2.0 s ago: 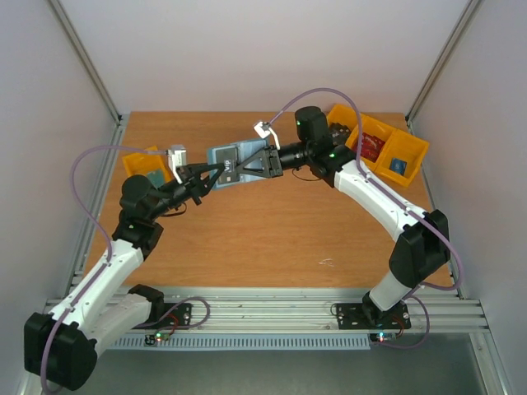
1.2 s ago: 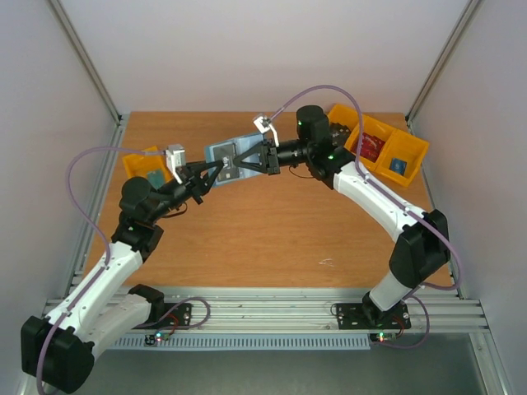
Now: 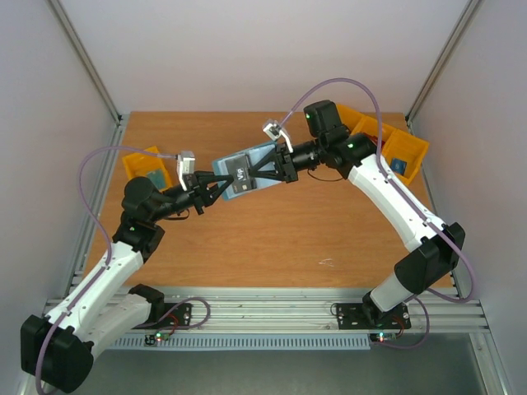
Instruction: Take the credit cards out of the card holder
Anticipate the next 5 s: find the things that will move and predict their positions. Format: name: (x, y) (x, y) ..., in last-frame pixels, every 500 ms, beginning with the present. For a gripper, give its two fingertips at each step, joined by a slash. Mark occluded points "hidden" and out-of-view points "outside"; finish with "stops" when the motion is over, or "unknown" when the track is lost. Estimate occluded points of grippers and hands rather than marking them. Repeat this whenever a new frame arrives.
blue card holder: (246, 170) (246, 170) (249, 172) (247, 171) (246, 170) (247, 172) (249, 174) (249, 174) (237, 169) (220, 173) (205, 180)
black VIP card: (239, 174) (240, 174) (240, 174) (240, 174) (240, 174) (241, 175) (243, 176) (249, 176) (271, 159) (285, 140) (299, 124)
robot's left gripper: (230, 174)/(231, 176) (230, 175)/(231, 176) (231, 176)/(232, 178) (231, 176)/(232, 178) (230, 175)/(231, 176) (230, 175)/(231, 177) (230, 175)/(232, 178) (230, 175)/(231, 176) (221, 170)/(222, 171) (205, 178)/(206, 179) (190, 185)/(192, 186)
robot's right gripper: (251, 173)/(251, 173) (261, 169)/(261, 169) (252, 171)/(251, 165) (249, 172)/(249, 164) (247, 173)/(247, 173) (249, 174)/(249, 174) (251, 175)/(251, 175) (255, 175)/(255, 175) (278, 160)/(278, 160) (287, 140)/(287, 140) (308, 117)/(308, 117)

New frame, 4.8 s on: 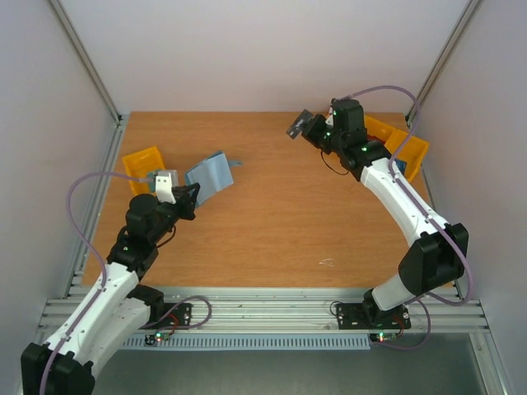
blue card holder: (209, 178) (194, 184) (188, 184) (187, 185) (187, 185) (187, 185) (187, 185) (192, 179) (200, 168) stops
black VIP card: (299, 124) hidden hidden hidden hidden hidden (336, 134) stops
robot's left gripper: (195, 184)/(197, 184) (181, 190)/(182, 190) (175, 193)/(177, 193) (175, 194)/(177, 194) (175, 194)/(176, 194) (175, 194)/(177, 194) (175, 195)/(177, 194) (178, 194)/(179, 194) (191, 180)/(193, 180) (193, 168)/(195, 168) (195, 169)/(196, 170)
robot's right gripper: (301, 125)/(301, 125) (322, 121)/(322, 121) (333, 117)/(333, 117) (344, 123)/(344, 123) (341, 121)/(341, 121) (339, 121)/(339, 123) (335, 119)/(336, 127) (315, 67)/(322, 73) (219, 116)/(224, 103) (208, 182)/(216, 161) (201, 184)/(212, 161)

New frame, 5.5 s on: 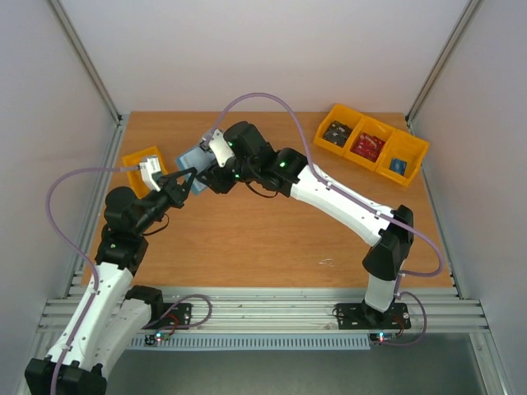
blue card holder: (198, 167) (212, 164) (222, 154) (217, 156) (214, 158) (212, 159) (211, 160) (205, 162) (202, 160) (210, 157) (218, 154)
robot's left gripper: (193, 169)/(194, 169) (195, 168)/(199, 169) (194, 169)/(206, 176) (194, 166)/(211, 176) (196, 167)/(203, 170) (196, 168)/(200, 169) (200, 171)/(201, 172) (198, 172)/(199, 172) (197, 171)/(198, 171) (196, 170)/(197, 170) (196, 171)/(207, 177)
robot's right gripper: (199, 181)/(206, 165) (210, 168)/(210, 168) (222, 159)/(222, 159) (218, 162)/(218, 162) (217, 166)/(217, 166) (217, 165)/(217, 165) (218, 171)/(219, 163) (208, 183)/(215, 156) (205, 180)/(213, 154) (213, 162)/(213, 162) (225, 162)/(225, 162)

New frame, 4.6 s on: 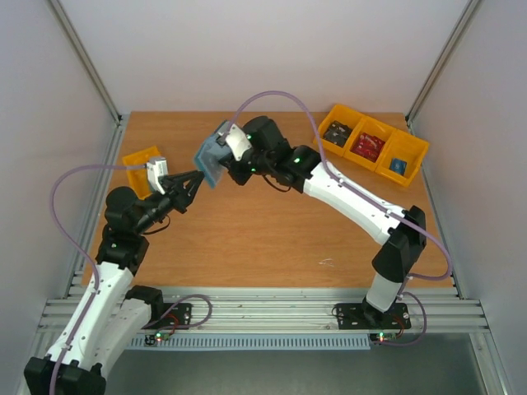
blue card holder: (214, 156) (220, 153) (206, 163) (210, 163) (200, 164) (195, 175) (204, 167) (209, 168) (208, 168) (201, 165) (197, 162)
robot's left gripper: (197, 171)/(201, 173) (199, 172)/(211, 182) (197, 171)/(206, 177) (202, 176)/(203, 177) (189, 175)/(190, 175) (182, 180)/(183, 181) (193, 180)/(194, 180) (203, 181)/(204, 182) (197, 176)/(198, 177) (192, 173)/(193, 174) (187, 171)/(188, 171)
robot's right gripper: (219, 161)/(219, 161) (224, 162)/(224, 162) (215, 171)/(215, 171) (228, 169)/(229, 163) (245, 154)/(254, 138) (198, 170)/(208, 148) (223, 172)/(238, 144) (227, 183)/(227, 156) (219, 184)/(219, 159) (204, 188)/(209, 161) (190, 179)/(202, 155)

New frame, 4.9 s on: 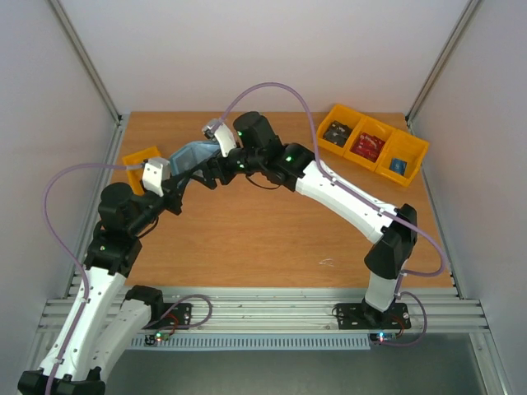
blue card holder: (197, 162) (198, 163) (216, 160) (218, 161) (218, 162) (212, 163) (206, 166) (202, 169) (197, 169) (200, 168) (209, 166)
black VIP card: hidden hidden hidden hidden hidden (214, 166) (210, 170) (203, 173) (197, 172) hidden hidden
robot's left gripper: (187, 171)/(188, 171) (187, 172)/(188, 173) (186, 173)/(198, 180) (189, 172)/(203, 183) (191, 171)/(205, 182) (191, 170)/(207, 184) (191, 170)/(199, 176) (193, 175)/(194, 175) (179, 170)/(180, 171) (180, 172)/(181, 172) (155, 168)/(174, 170)
robot's right gripper: (190, 181)/(202, 155) (204, 163)/(204, 162) (219, 161)/(220, 160) (220, 161)/(220, 161) (219, 163)/(219, 163) (212, 165)/(212, 165) (210, 170)/(210, 170) (228, 174)/(228, 159) (208, 186)/(210, 167) (206, 175)/(207, 170) (234, 156)/(234, 156)

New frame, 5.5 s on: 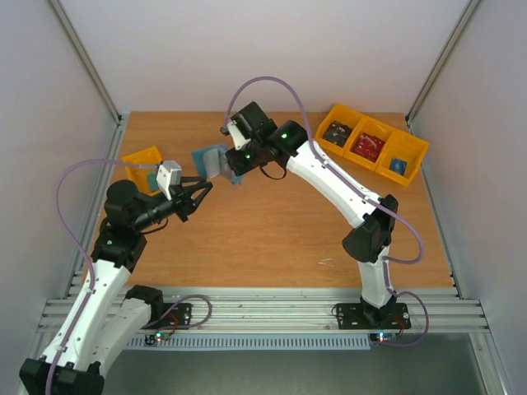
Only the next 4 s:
blue card holder: (217, 164) (208, 182) (207, 183) (209, 182) stops
robot's right gripper: (230, 163)/(231, 163) (219, 182)/(219, 181) (222, 185)/(222, 184) (225, 182)/(225, 181) (225, 189)/(224, 178) (228, 184)/(227, 182) (230, 186)/(230, 185) (237, 179)/(237, 178) (240, 179)/(240, 179)

